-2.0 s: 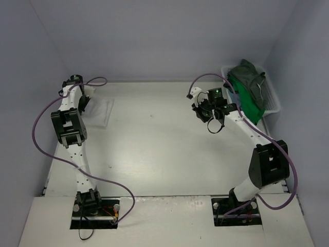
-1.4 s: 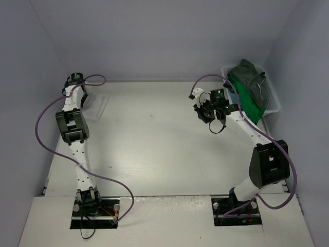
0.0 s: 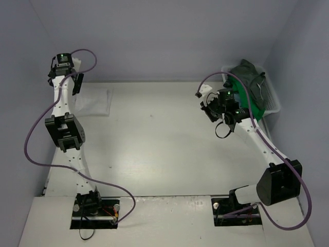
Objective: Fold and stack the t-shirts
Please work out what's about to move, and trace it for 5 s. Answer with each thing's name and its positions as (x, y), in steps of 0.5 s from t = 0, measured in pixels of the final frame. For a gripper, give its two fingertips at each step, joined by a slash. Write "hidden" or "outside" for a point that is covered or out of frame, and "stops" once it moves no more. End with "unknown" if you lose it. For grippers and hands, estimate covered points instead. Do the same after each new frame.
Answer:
dark grey t-shirt: (249, 81) (249, 81) (249, 81) (249, 81) (249, 81) (249, 81) (249, 81) (248, 80) (244, 79) (239, 93) (234, 128)
green t-shirt: (248, 99) (248, 99) (248, 99) (248, 99) (248, 99) (248, 99) (248, 99) (247, 99) (248, 101) (251, 108) (225, 120)
left gripper: (77, 94)/(65, 93) (95, 102)/(82, 100) (111, 142)/(100, 148) (110, 142)/(100, 149) (109, 139)/(100, 147) (107, 136)/(98, 145) (104, 135)/(95, 143) (104, 135)/(95, 144) (103, 135)/(95, 145) stops
right gripper: (203, 109)/(213, 121) (212, 114)/(222, 131) (223, 106)/(229, 125) (239, 81)/(242, 96) (238, 76)/(241, 90) (236, 77)/(239, 88) (238, 78)/(240, 85) (238, 78)/(239, 82) (239, 68)/(240, 71) (254, 61)/(255, 64) (258, 80)/(259, 84)

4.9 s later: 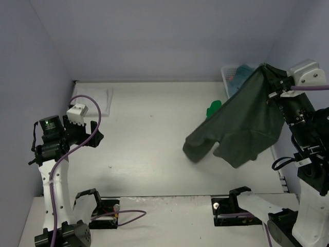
dark grey t-shirt: (242, 119) (210, 154) (191, 164) stops
green t-shirt: (224, 118) (229, 126) (226, 127) (226, 127) (226, 125) (227, 122) (252, 69) (266, 85) (262, 96) stops
right gripper: (268, 78)/(269, 82) (227, 87)/(229, 90) (187, 125)/(199, 139) (202, 112)/(213, 129) (211, 113)/(219, 129) (223, 117)/(225, 121) (262, 63)/(263, 67) (266, 67)/(268, 75) (256, 71)/(257, 90) (198, 125)/(208, 140) (187, 144)/(200, 156)

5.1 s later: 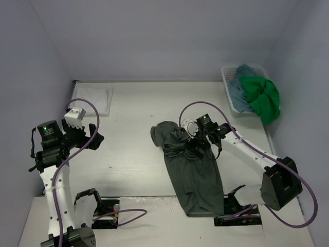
left gripper: (103, 137)/(95, 149) (103, 138)/(95, 150) (104, 138)/(95, 150) (105, 138)/(96, 149) (114, 136)/(105, 145) (140, 127)/(130, 133) (158, 122)/(149, 126) (168, 121)/(161, 123) (173, 123)/(168, 125) (179, 125)/(175, 127) (179, 123)/(176, 125)
right gripper: (186, 146)/(200, 157) (184, 132)/(199, 144) (185, 126)/(197, 135) (187, 124)/(194, 129) (192, 120)/(194, 122) (200, 110)/(202, 112) (206, 106)/(208, 108) stops

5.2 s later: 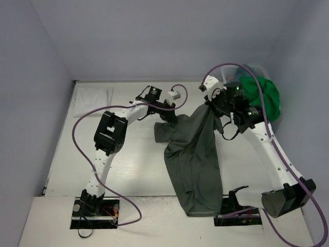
dark grey t-shirt: (192, 158) (178, 117) (167, 116) (162, 131) (165, 109) (164, 102) (163, 126) (169, 138) (166, 136) (161, 133) (158, 128)
left gripper: (177, 121)/(175, 122) (146, 86)/(145, 88) (120, 86)/(119, 90) (129, 83)/(127, 86) (134, 69)/(132, 72) (118, 83)/(116, 86) (115, 93)/(114, 96) (128, 102)/(126, 105) (129, 103)/(127, 106) (125, 102)/(123, 105) (115, 103)/(113, 105)
right gripper: (207, 103)/(209, 105) (216, 95)/(217, 98) (222, 102)/(223, 105) (202, 95)/(204, 98) (198, 78)/(200, 81) (218, 88)/(220, 91) (215, 90)/(217, 93) (189, 90)/(191, 92) (172, 100)/(179, 107) (157, 117)/(170, 129) (148, 164)/(168, 168)

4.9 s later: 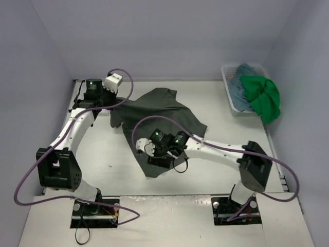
dark grey t-shirt: (158, 129) (155, 127) (154, 127) (154, 127) (154, 127) (154, 127) (154, 126) (153, 123) (155, 123) (157, 123) (160, 123)
left gripper: (117, 102)/(115, 104) (108, 104)/(106, 106) (106, 104)/(104, 107) (106, 105)/(104, 107) (107, 106)/(104, 107) (107, 106)/(104, 108) (108, 109)/(104, 110) (112, 117)/(104, 116) (113, 124)/(103, 122) (114, 137)/(105, 134) (117, 152)/(107, 148)
right gripper: (149, 162)/(169, 167) (143, 178)/(163, 179) (139, 182)/(159, 182) (139, 180)/(158, 181) (141, 179)/(157, 180) (144, 178)/(156, 179) (148, 172)/(156, 173) (155, 157)/(159, 158) (174, 141)/(177, 143) (186, 133)/(189, 134) (191, 128)/(194, 130)

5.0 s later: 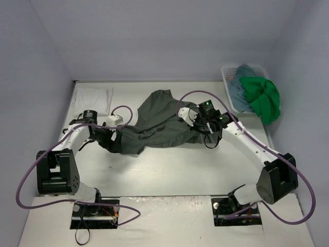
dark grey t-shirt: (160, 123) (160, 123) (160, 123) (163, 118) (157, 113) (140, 110) (121, 129) (121, 131) stops
left gripper: (117, 152)/(107, 148) (122, 147)/(116, 145) (122, 145)/(120, 145) (118, 125)/(116, 126) (107, 100)/(105, 102) (93, 77)/(91, 80) (102, 90)/(100, 92) (105, 94)/(102, 96) (105, 98)/(103, 100) (106, 101)/(104, 103) (106, 101)/(104, 103)
right gripper: (191, 128)/(194, 130) (191, 128)/(194, 130) (192, 126)/(194, 127) (194, 121)/(197, 123) (200, 117)/(203, 119) (206, 116)/(210, 120) (182, 130)/(199, 139) (163, 133)/(180, 141) (149, 141)/(166, 147) (145, 146)/(161, 152) (150, 146)/(155, 148)

